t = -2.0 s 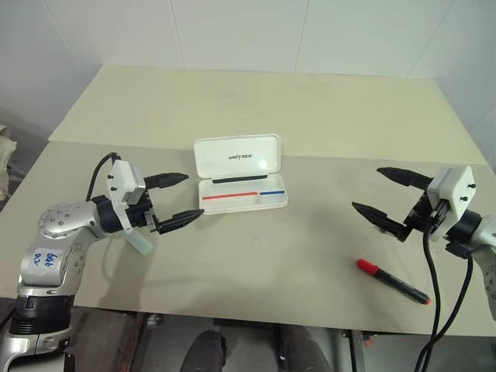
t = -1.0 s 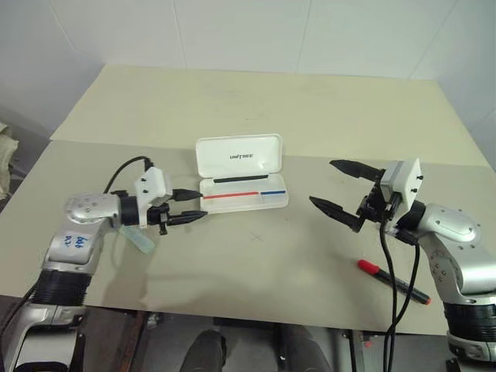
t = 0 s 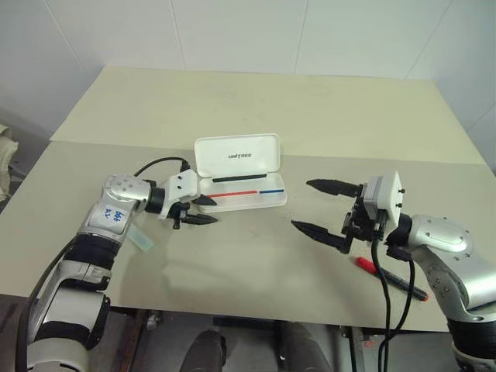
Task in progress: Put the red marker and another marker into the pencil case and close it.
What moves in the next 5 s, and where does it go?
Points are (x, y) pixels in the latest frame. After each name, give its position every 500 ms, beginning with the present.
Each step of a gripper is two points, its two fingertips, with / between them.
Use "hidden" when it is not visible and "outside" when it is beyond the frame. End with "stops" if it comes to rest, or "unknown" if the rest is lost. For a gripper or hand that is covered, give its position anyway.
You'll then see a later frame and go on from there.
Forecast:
white pencil case: (240, 174) (246, 183) (253, 194) (259, 208) stops
red-capped black marker: (391, 281) (391, 281) (391, 281) (391, 281) (391, 281) (391, 281) (391, 281) (391, 281) (391, 281) (387, 276) (379, 265)
left gripper: (217, 205)/(218, 220) (221, 215)/(222, 227) (224, 226)/(225, 234) (228, 241)/(228, 246) (232, 242)/(230, 255) (224, 236)/(221, 260) (214, 220)/(212, 252) (204, 197)/(202, 240) (204, 197)/(201, 241) (203, 195)/(200, 239) (198, 190)/(198, 235)
right gripper: (306, 182)/(291, 221) (305, 184)/(292, 224) (305, 181)/(292, 221) (305, 178)/(294, 219) (305, 180)/(294, 221) (303, 177)/(293, 219) (329, 198)/(317, 236) (376, 232)/(363, 265) (392, 249)/(381, 281) (383, 260)/(376, 284) (370, 257)/(364, 263)

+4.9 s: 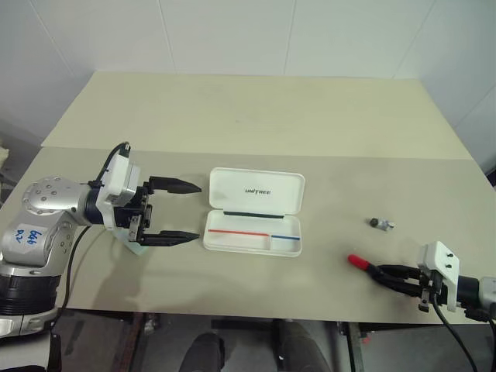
red-capped black marker: (384, 275) (361, 226) (272, 218) (257, 218) stops
green highlighter: (130, 234) (130, 234) (130, 234) (130, 234) (130, 234) (130, 234) (130, 234) (130, 234) (130, 234) (133, 229) (137, 222)
left gripper: (201, 190)/(200, 236) (186, 191)/(189, 232) (175, 194)/(180, 234) (179, 196)/(185, 236) (176, 197)/(188, 234) (171, 198)/(192, 231) (136, 207)/(174, 217) (125, 217)/(166, 223) (113, 228)/(158, 229) (120, 223)/(153, 223) (127, 219)/(144, 217)
right gripper: (374, 267)/(368, 272) (352, 218)/(346, 226) (266, 211)/(264, 223) (252, 212)/(250, 224) (261, 195)/(257, 217) (275, 173)/(269, 209) (313, 155)/(304, 194) (312, 153)/(303, 192) stops

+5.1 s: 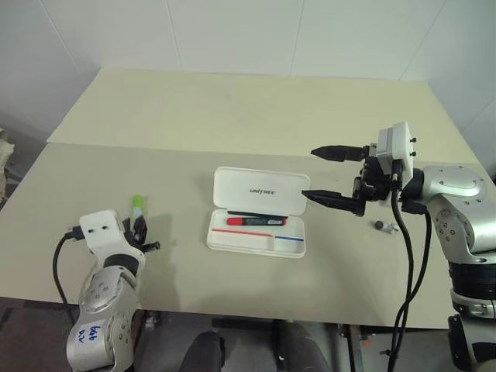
green highlighter: (138, 221) (143, 222) (143, 222) (143, 222) (143, 221) (160, 194) (190, 193) (215, 229) (230, 239) (244, 237) (247, 236)
left gripper: (128, 218)/(142, 215) (129, 208)/(143, 206) (128, 223)/(152, 219) (131, 228)/(156, 223) (133, 228)/(150, 224) (151, 201)/(167, 202) (179, 196)/(191, 206) (205, 226)/(209, 242) (223, 230)/(223, 246) (237, 229)/(237, 244) (239, 228)/(239, 243)
right gripper: (311, 152)/(301, 192) (312, 160)/(301, 198) (313, 159)/(302, 198) (313, 157)/(301, 196) (313, 160)/(301, 200) (314, 161)/(302, 200) (323, 162)/(308, 199) (339, 162)/(320, 199) (351, 166)/(328, 203) (355, 165)/(330, 202) (357, 165)/(330, 201)

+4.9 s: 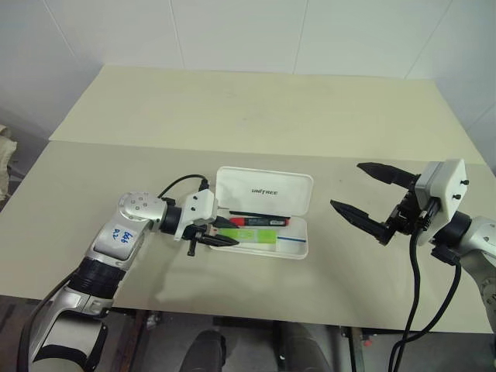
small grey and black eraser: hidden hidden hidden (385, 226) (385, 226) (385, 226) (380, 221) (376, 218) (337, 207) (288, 230) (281, 240)
left gripper: (239, 227)/(239, 243) (238, 230)/(239, 246) (239, 224)/(239, 249) (241, 218)/(239, 253) (217, 196)/(212, 239) (205, 188)/(201, 232) (200, 185)/(197, 231) (199, 184)/(195, 230) (199, 202)/(197, 245) (206, 210)/(204, 253) (210, 211)/(208, 254)
right gripper: (357, 165)/(330, 201) (357, 165)/(330, 201) (356, 164)/(330, 200) (356, 164)/(329, 198) (373, 200)/(359, 229) (380, 208)/(372, 234) (372, 210)/(367, 224) (365, 213)/(363, 220) (325, 202)/(324, 211) (276, 225)/(274, 235) (268, 236)/(268, 245)

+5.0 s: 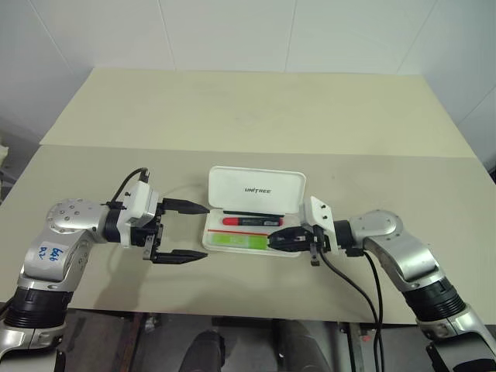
white pencil case: (258, 212) (258, 212) (258, 212) (258, 212) (258, 212) (258, 212) (259, 212) (263, 216) (260, 233) stops
small grey and black eraser: (281, 240) (282, 243) (283, 245) (283, 245) (283, 245) (283, 245) (284, 245) (290, 247) (289, 248) hidden hidden
left gripper: (210, 211)/(208, 254) (210, 211)/(208, 254) (210, 211)/(208, 253) (198, 204)/(200, 235) (194, 212)/(195, 220) (184, 165)/(186, 169) (203, 171)/(204, 174) (218, 174)/(219, 178) (229, 213)/(229, 216) (239, 232)/(239, 235) (220, 216)/(223, 230)
right gripper: (268, 236)/(268, 245) (267, 226)/(267, 248) (267, 215)/(267, 252) (323, 199)/(315, 236) (339, 193)/(328, 230) (338, 190)/(327, 227) (337, 189)/(324, 225) (334, 190)/(321, 226) (334, 191)/(321, 228) (332, 194)/(317, 229) (339, 192)/(322, 226)

